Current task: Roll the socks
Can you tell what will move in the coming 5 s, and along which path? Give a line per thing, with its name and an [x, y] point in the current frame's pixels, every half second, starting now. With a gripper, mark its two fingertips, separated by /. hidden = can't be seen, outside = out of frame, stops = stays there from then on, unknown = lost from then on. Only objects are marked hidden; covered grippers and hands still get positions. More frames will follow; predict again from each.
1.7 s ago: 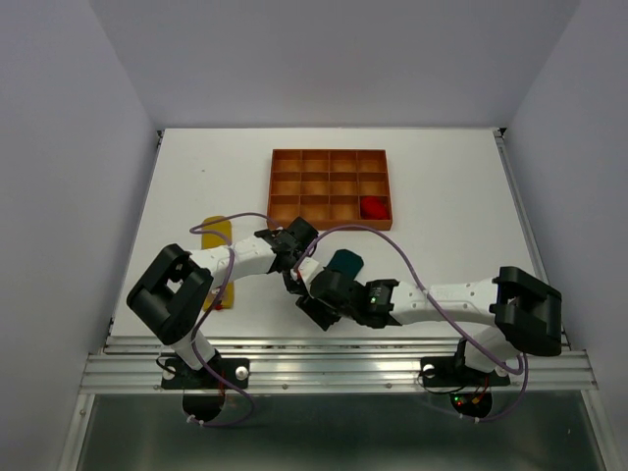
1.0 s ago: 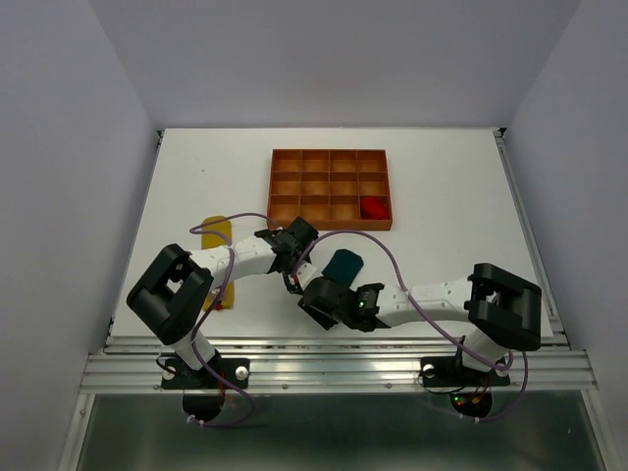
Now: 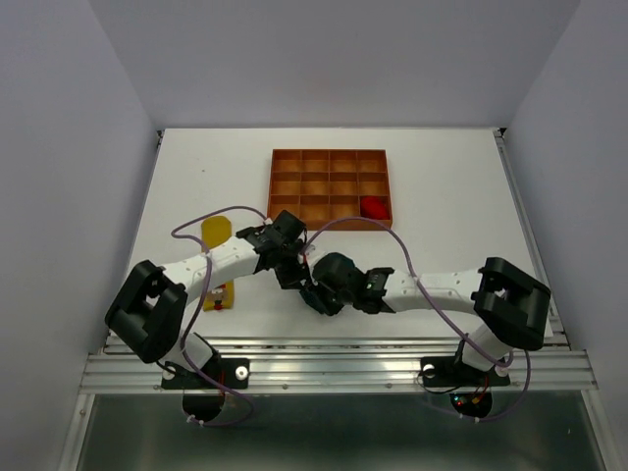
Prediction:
robot's right gripper: [318, 304]/[320, 302] [320, 304]/[321, 303] [320, 298]/[321, 298] [322, 296]/[323, 297] [324, 295]/[325, 296] [324, 295]/[326, 296] [326, 277]/[335, 275] [315, 289]/[324, 281] [318, 290]/[328, 282] [319, 298]/[330, 289] [317, 301]/[327, 292]

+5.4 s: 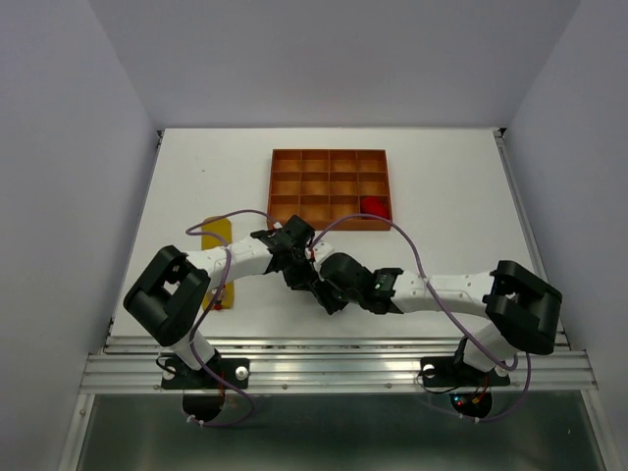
robot's left gripper: [312, 288]/[318, 286] [313, 288]/[319, 286] [309, 288]/[318, 284] [300, 274]/[310, 270] [294, 282]/[303, 277] [301, 290]/[310, 286] [305, 293]/[315, 290] [312, 291]/[317, 289] stops
robot's right gripper: [319, 299]/[329, 290] [322, 298]/[332, 289] [324, 296]/[327, 293] [317, 304]/[319, 302] [319, 305]/[321, 304] [324, 301]/[327, 302] [327, 300]/[329, 300] [328, 300]/[330, 301] [327, 296]/[333, 298] [326, 283]/[336, 279] [318, 295]/[328, 288]

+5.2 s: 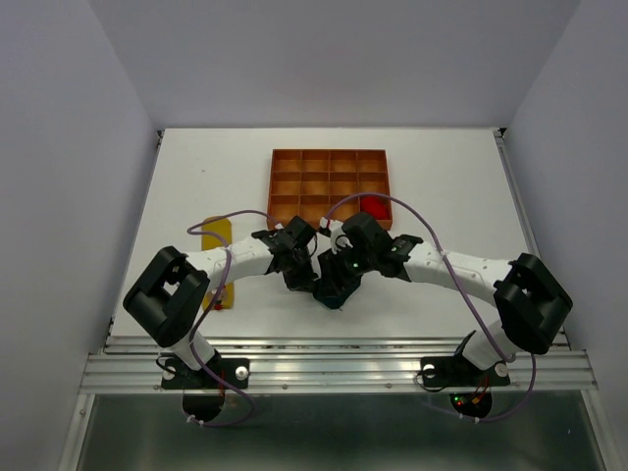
dark teal sock: [337, 287] [337, 288] [336, 289] [334, 289] [328, 289] [327, 290] [325, 296] [322, 304] stops
robot's left gripper: [315, 290]/[315, 290] [314, 290]/[314, 290] [315, 291]/[315, 291] [314, 290]/[315, 290] [295, 287]/[300, 285] [293, 282]/[297, 280] [294, 288]/[301, 286] [300, 293]/[308, 289] [300, 297]/[309, 294] [304, 301]/[312, 298] [311, 301]/[311, 301]
robot's right gripper: [317, 296]/[327, 289] [319, 302]/[328, 295] [322, 303]/[331, 296] [324, 304]/[335, 295] [323, 301]/[333, 292] [323, 302]/[328, 297] [321, 307]/[326, 304] [318, 317]/[322, 316] stops

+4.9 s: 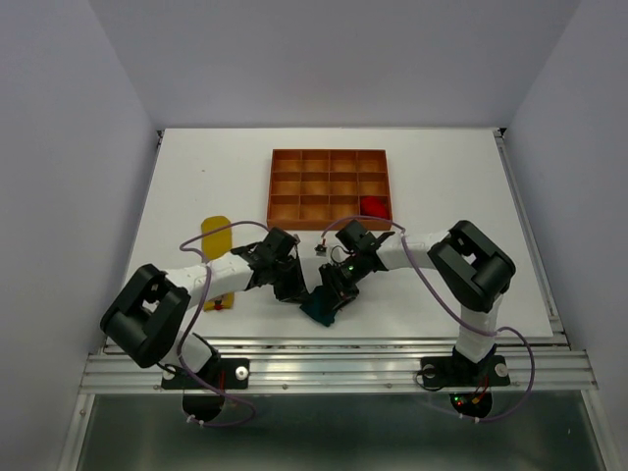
robot's left gripper: [310, 301]/[311, 301] [313, 299]/[313, 299] [313, 300]/[313, 300] [313, 300]/[313, 300] [314, 300]/[314, 300] [314, 300]/[314, 300] [312, 300]/[315, 299] [299, 291]/[305, 288] [291, 287]/[298, 283] [302, 286]/[309, 284] [307, 288]/[314, 286]
robot's right gripper: [321, 314]/[324, 314] [317, 305]/[327, 302] [320, 295]/[331, 285] [316, 311]/[327, 297] [318, 319]/[329, 303] [321, 320]/[331, 306] [325, 312]/[328, 309] [321, 311]/[324, 308] [321, 307]/[323, 306] [325, 301]/[327, 301] [328, 300]/[329, 301]

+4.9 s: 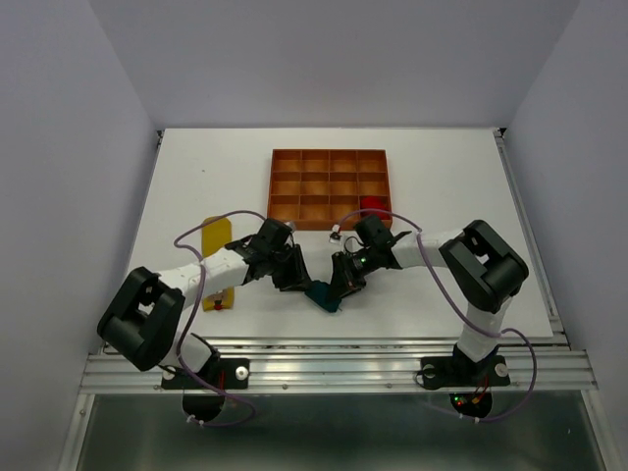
robot's left gripper: [306, 288]/[313, 286] [308, 287]/[315, 285] [309, 287]/[317, 285] [315, 287]/[322, 286] [320, 283]/[327, 282] stops
robot's right gripper: [327, 300]/[329, 300] [329, 299]/[330, 300] [329, 299]/[331, 299] [330, 298]/[332, 299] [334, 279]/[344, 278] [329, 282]/[342, 271] [334, 280]/[348, 269] [336, 292]/[349, 280] [331, 308]/[341, 293] [327, 303]/[338, 288] [327, 298]/[338, 283]

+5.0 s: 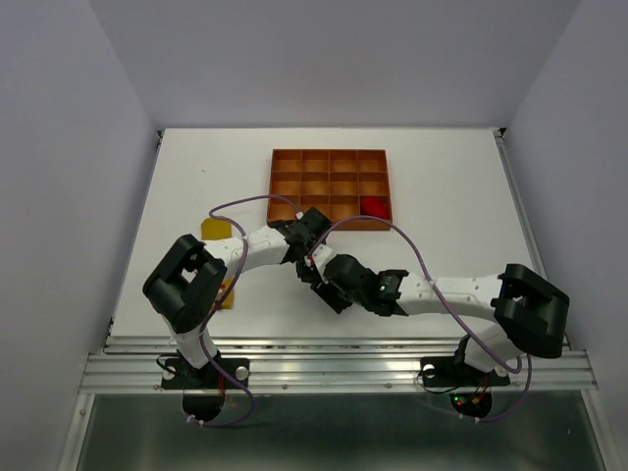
dark teal sock: hidden hidden hidden hidden hidden [339, 242] [377, 181] hidden hidden [375, 170] [373, 171]
robot's left gripper: [322, 284]/[328, 283] [319, 280]/[325, 279] [314, 269]/[320, 268] [309, 269]/[321, 267] [288, 223]/[302, 218] [263, 215]/[277, 208] [260, 216]/[272, 209] [259, 208]/[272, 202] [263, 214]/[274, 209] [265, 216]/[272, 213] [268, 211]/[271, 210]
robot's right gripper: [327, 297]/[339, 282] [326, 292]/[337, 279] [329, 293]/[340, 280] [332, 289]/[337, 282] [331, 290]/[337, 284] [341, 268]/[347, 263] [388, 185]/[396, 182] [396, 164]/[401, 159] [390, 165]/[395, 160] [384, 176]/[389, 170] [381, 178]/[385, 173]

